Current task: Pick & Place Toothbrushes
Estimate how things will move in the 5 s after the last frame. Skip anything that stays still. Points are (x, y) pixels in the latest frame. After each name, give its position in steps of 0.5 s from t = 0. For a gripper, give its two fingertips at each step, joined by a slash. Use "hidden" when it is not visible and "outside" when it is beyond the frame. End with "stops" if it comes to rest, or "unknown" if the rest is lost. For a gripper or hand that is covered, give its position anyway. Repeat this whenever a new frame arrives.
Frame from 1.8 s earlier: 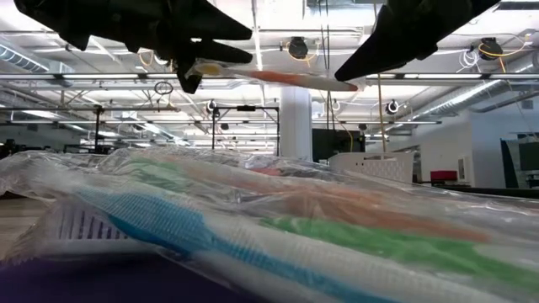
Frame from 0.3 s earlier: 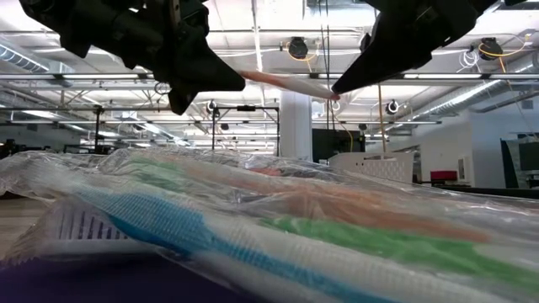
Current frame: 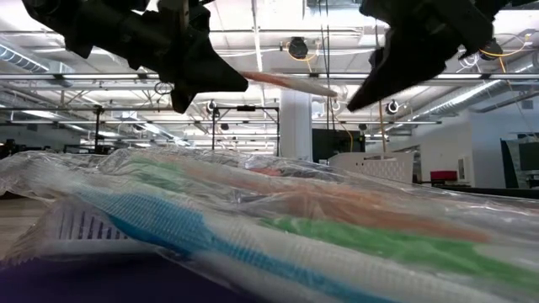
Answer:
orange and white wrapped toothbrush: (266, 78) (258, 78) (270, 80) (287, 60) (294, 36) (299, 21) (299, 19) (302, 20) (308, 30) (328, 91) (323, 113)
robot's left gripper: (247, 85)/(247, 85) (253, 74)/(253, 74) (270, 84)/(270, 84) (281, 55)/(281, 55) (286, 33)/(286, 33) (288, 30)/(288, 30) (288, 30)/(288, 30) (287, 39)/(288, 35) (271, 50)/(279, 34) (252, 71)/(260, 53) (252, 71)/(260, 54)
robot's right gripper: (356, 105)/(353, 107) (369, 119)/(367, 121) (347, 102)/(347, 104) (318, 76)/(322, 81) (348, 39)/(347, 50) (333, 23)/(332, 34) (322, 12)/(322, 22) (322, 15)/(322, 17) (326, 25)/(326, 27) (340, 75)/(340, 76) (332, 97)/(332, 98)

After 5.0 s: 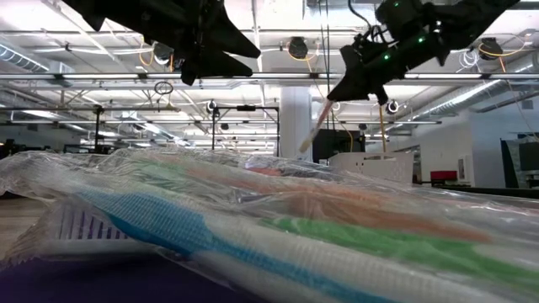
orange and white wrapped toothbrush: (323, 113) (314, 130) (304, 148) (307, 150) (309, 153) (310, 153) hidden hidden hidden hidden hidden
robot's left gripper: (252, 71)/(260, 54) (251, 72)/(259, 57) (250, 73)/(258, 58) (249, 75)/(258, 60) (249, 75)/(258, 60) (249, 75)/(257, 60) (248, 78)/(256, 64) (244, 83)/(249, 66) (233, 73)/(234, 54) (233, 73)/(234, 53) (236, 68)/(237, 47)
robot's right gripper: (332, 97)/(332, 98) (316, 123)/(317, 124) (307, 134)/(308, 135) (309, 139)/(315, 142) (310, 140)/(319, 143) (307, 132)/(317, 135) (312, 122)/(322, 125) (300, 123)/(310, 129) (294, 113)/(296, 128) (349, 92)/(337, 120) (383, 87)/(360, 130)

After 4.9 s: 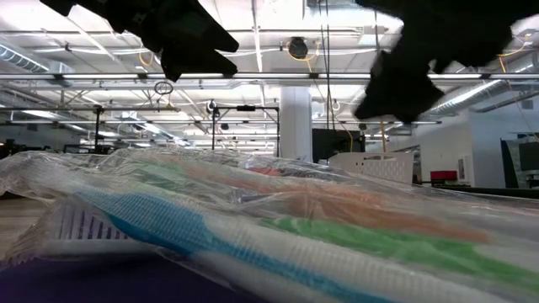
orange and white wrapped toothbrush: hidden hidden hidden hidden (354, 60) (309, 42) (289, 35) (275, 31) (276, 45) (276, 54) (287, 77)
robot's left gripper: (236, 68)/(237, 47) (236, 68)/(237, 47) (236, 68)/(237, 47) (236, 68)/(238, 47) (245, 49)/(247, 23) (250, 36)/(252, 7) (257, 12)/outside (263, 10)/outside (274, 17)/(274, 16) (273, 23)/(273, 23) (277, 56)/(277, 56)
robot's right gripper: (378, 70)/(357, 114) (397, 154)/(370, 196) (396, 190)/(390, 198) (371, 92)/(371, 92) (338, 34)/(338, 34) (305, 32)/(305, 32) (282, 16)/(282, 16) (276, 21)/(276, 21) (277, 29)/(277, 29) (285, 54)/(288, 57) (307, 78)/(309, 85)

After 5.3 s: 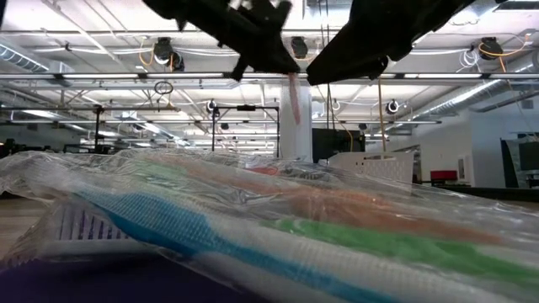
orange and white wrapped toothbrush: (295, 93) (303, 118) (297, 134) (297, 150) (298, 157) (301, 157) hidden hidden hidden hidden hidden
robot's left gripper: (296, 73)/(297, 73) (312, 102)/(312, 102) (302, 111)/(303, 111) (303, 135)/(304, 135) (304, 144)/(305, 144) (301, 144)/(312, 142) (289, 150)/(301, 149) (288, 154)/(293, 153) (265, 150)/(267, 150) (227, 162)/(223, 162) (215, 157)/(199, 152)
robot's right gripper: (312, 73)/(313, 80) (343, 74)/(340, 82) (359, 90)/(355, 96) (359, 90)/(355, 96) (371, 116)/(367, 121) (364, 107)/(360, 112) (363, 106)/(359, 112) (364, 106)/(360, 112) (364, 107)/(360, 112) (365, 107)/(360, 112) (359, 99)/(355, 105)

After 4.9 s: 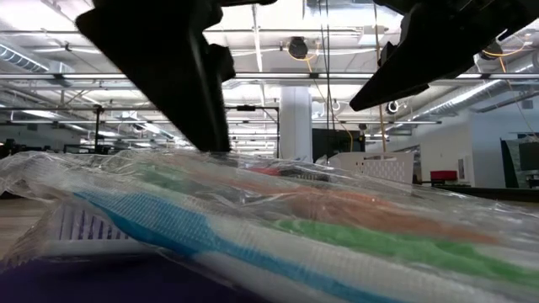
orange and white wrapped toothbrush: (341, 205) (345, 209) (353, 213) (343, 195) (304, 143) (271, 100) (275, 93) (279, 86) (288, 81) (289, 67) (289, 47)
green and white wrapped toothbrush: (354, 234) (355, 236) (357, 238) (349, 229) (326, 205) (328, 180) (332, 185) (336, 191) stops
robot's left gripper: (219, 156)/(205, 151) (204, 139)/(169, 121) (205, 178)/(173, 168) (212, 156)/(210, 155) (223, 35)/(223, 35) (193, 61)/(193, 61) (212, 59)/(212, 59) (218, 54)/(218, 54) (217, 65)/(217, 64) (222, 45)/(222, 45) (227, 30)/(229, 29)
robot's right gripper: (359, 99)/(355, 105) (359, 99)/(355, 105) (359, 99)/(355, 105) (359, 99)/(355, 105) (356, 94)/(352, 101) (344, 72)/(340, 80) (348, 70)/(341, 79) (348, 110)/(341, 115) (339, 119)/(339, 120) (328, 98)/(328, 98) (308, 77)/(308, 77)

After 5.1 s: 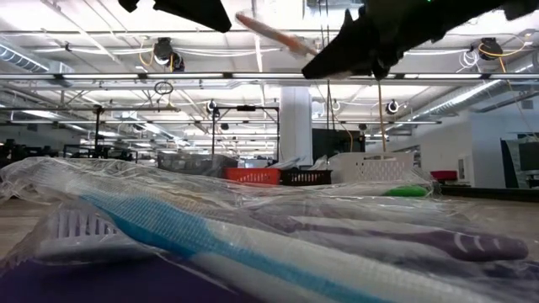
orange and white wrapped toothbrush: (289, 43) (312, 77) (311, 60) (321, 58) (322, 49) (321, 47) (319, 45) (319, 44) (318, 54) (310, 76) (296, 101)
robot's left gripper: (228, 29)/(230, 28) (235, 41)/(237, 41) (277, 57)/(279, 57) (290, 31)/(291, 29) (304, 26)/(304, 23) (300, 39)/(305, 19) (301, 37)/(306, 18) (311, 19)/(313, 13) (313, 27)/(314, 26) (306, 48)/(306, 47) (296, 71)/(297, 71)
robot's right gripper: (307, 77)/(307, 77) (313, 96)/(313, 97) (312, 84)/(313, 85) (324, 75)/(325, 75) (321, 68)/(321, 68) (321, 65)/(321, 66) (317, 62)/(317, 63) (317, 64)/(317, 65) (317, 69)/(319, 74) (327, 113)/(335, 117) (331, 118)/(335, 125)

